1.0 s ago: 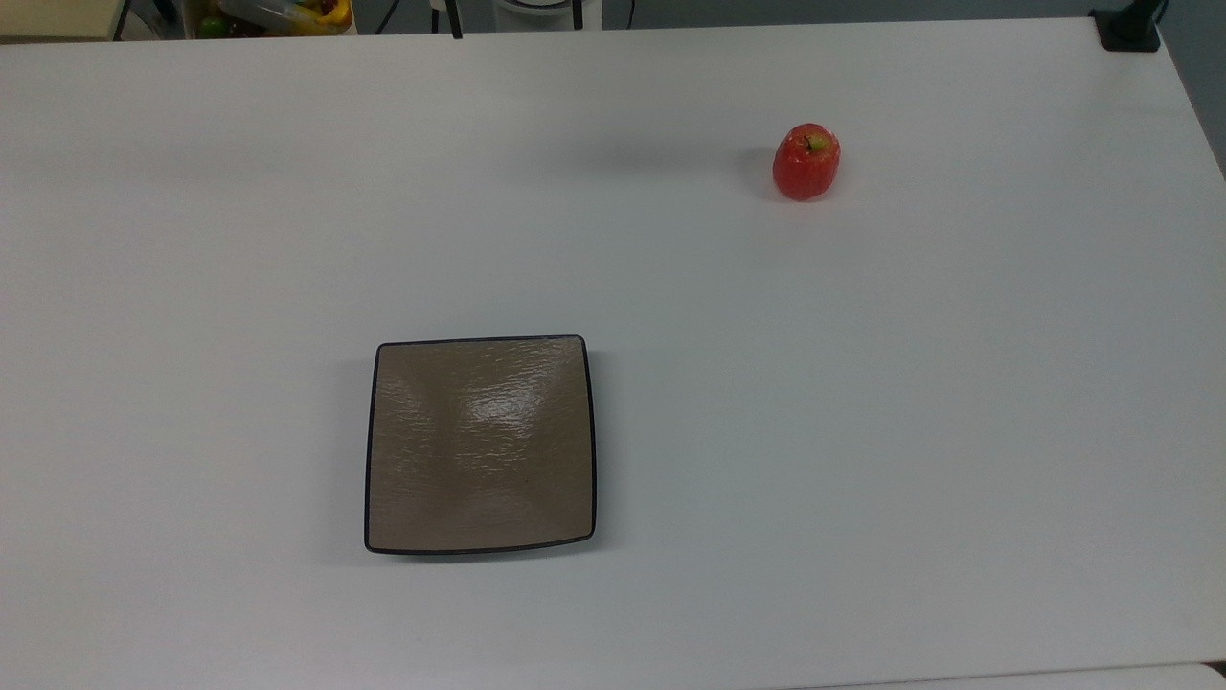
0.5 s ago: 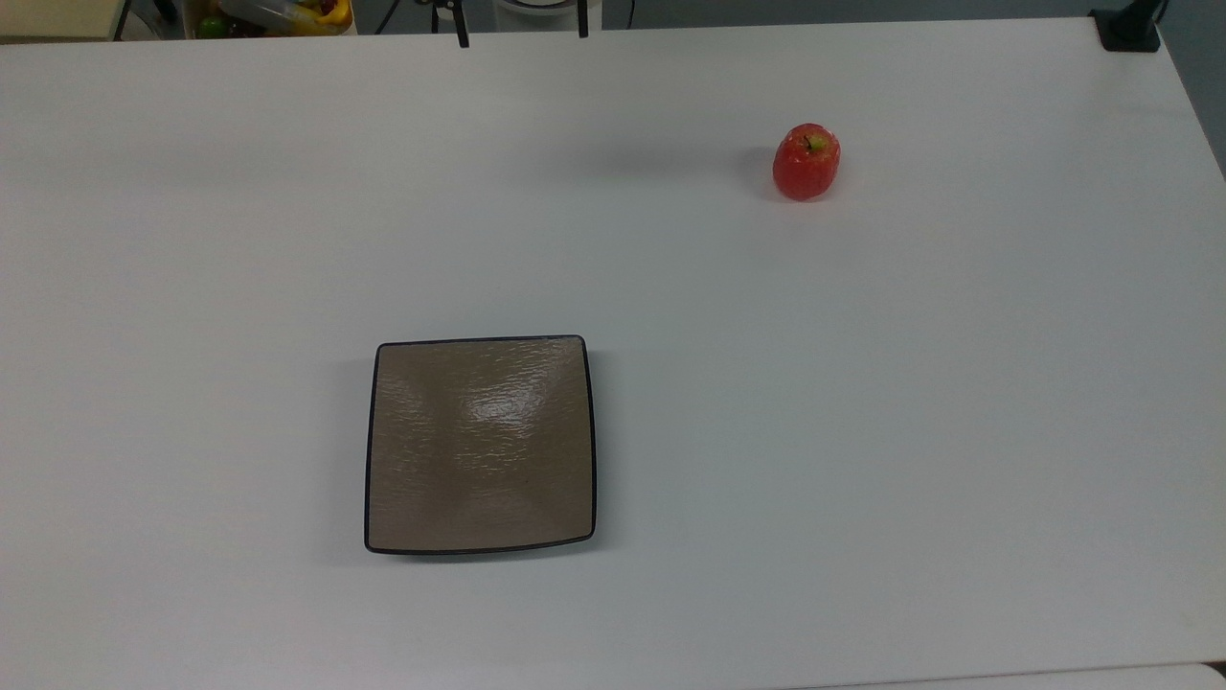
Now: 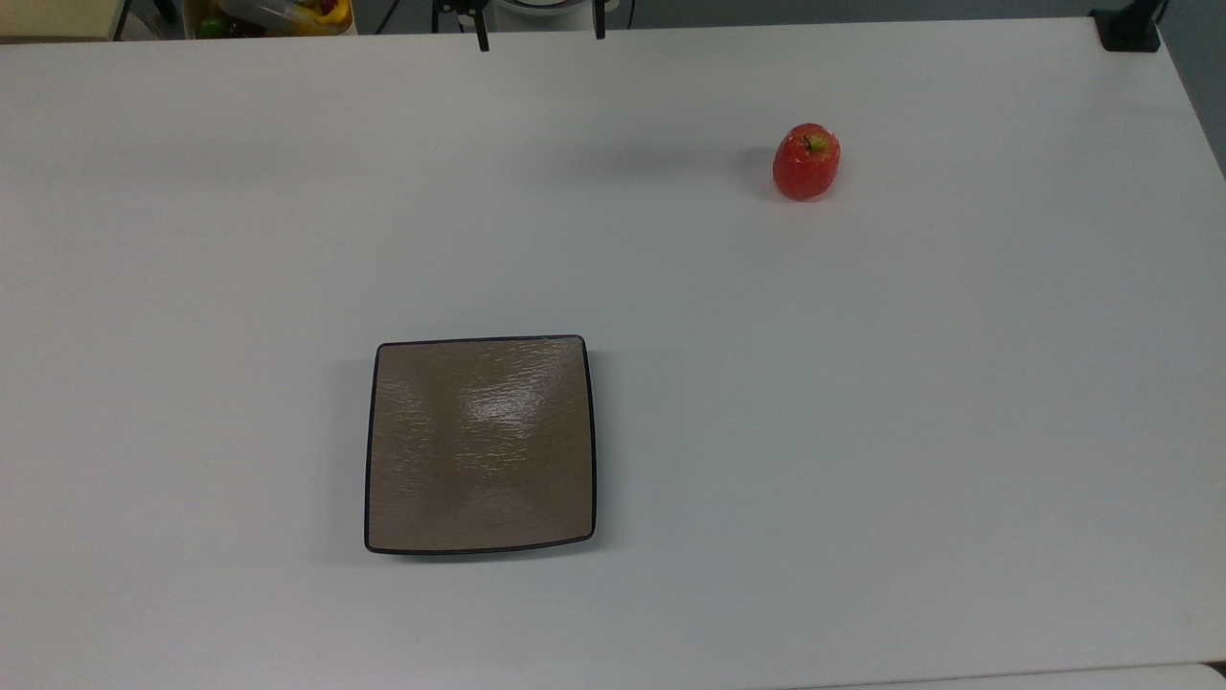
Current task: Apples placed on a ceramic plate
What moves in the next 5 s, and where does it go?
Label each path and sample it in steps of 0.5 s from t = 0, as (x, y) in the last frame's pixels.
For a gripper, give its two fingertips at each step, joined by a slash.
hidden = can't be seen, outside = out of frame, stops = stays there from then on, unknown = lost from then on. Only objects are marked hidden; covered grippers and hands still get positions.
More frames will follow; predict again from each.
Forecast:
red apple: (806, 161) (806, 161) (806, 161) (806, 161) (806, 161) (806, 161) (812, 161) (811, 161) (798, 160) (723, 111) (606, 129)
gripper: (488, 45)/(592, 33) (570, 39)/(671, 18) (705, 16)/outside (767, 55)/(842, 19) (765, 121)/(829, 87) (776, 165)/(834, 130) (783, 174)/(837, 137) (787, 179)/(829, 149) (771, 178)/(817, 150) (682, 123)/(748, 105) (525, 116)/(603, 104)

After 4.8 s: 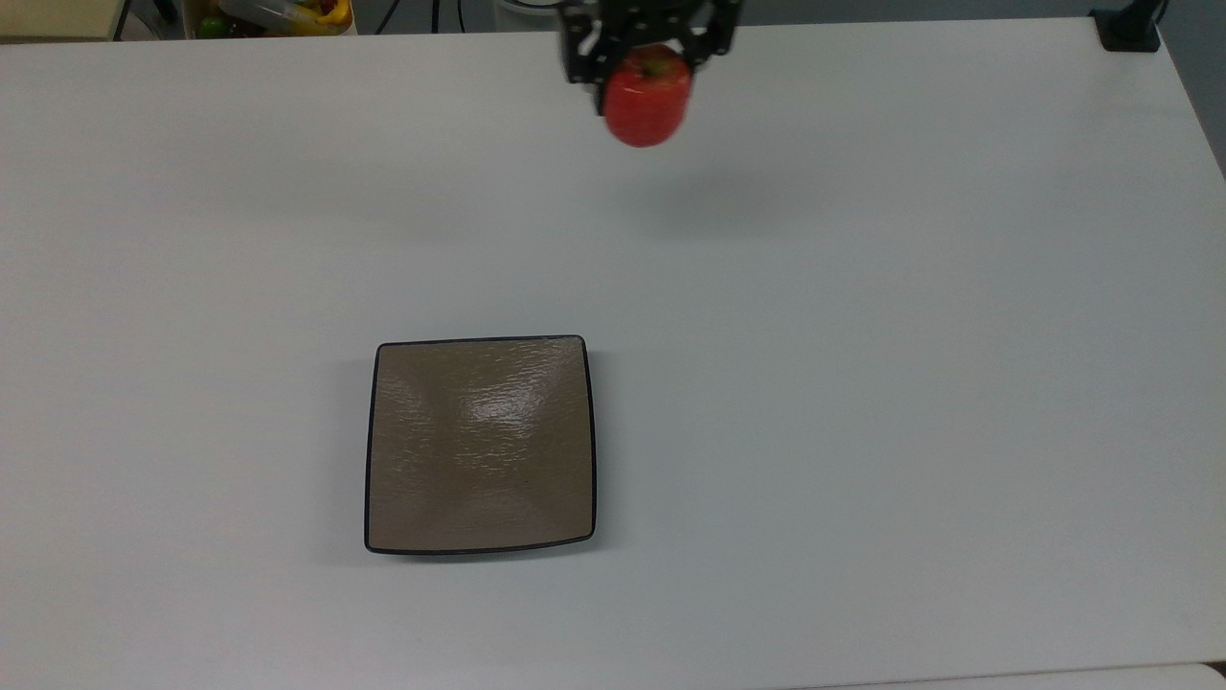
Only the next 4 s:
red apple: (647, 96) (565, 163) (493, 272) (472, 384) (478, 435) stops
gripper: (599, 108)/(675, 93) (505, 147)/(582, 136) (452, 275)/(529, 268) (426, 396)/(501, 390) (449, 440)/(521, 433) (439, 438)/(530, 429) (419, 385)/(520, 377) (374, 136)/(489, 142) outside

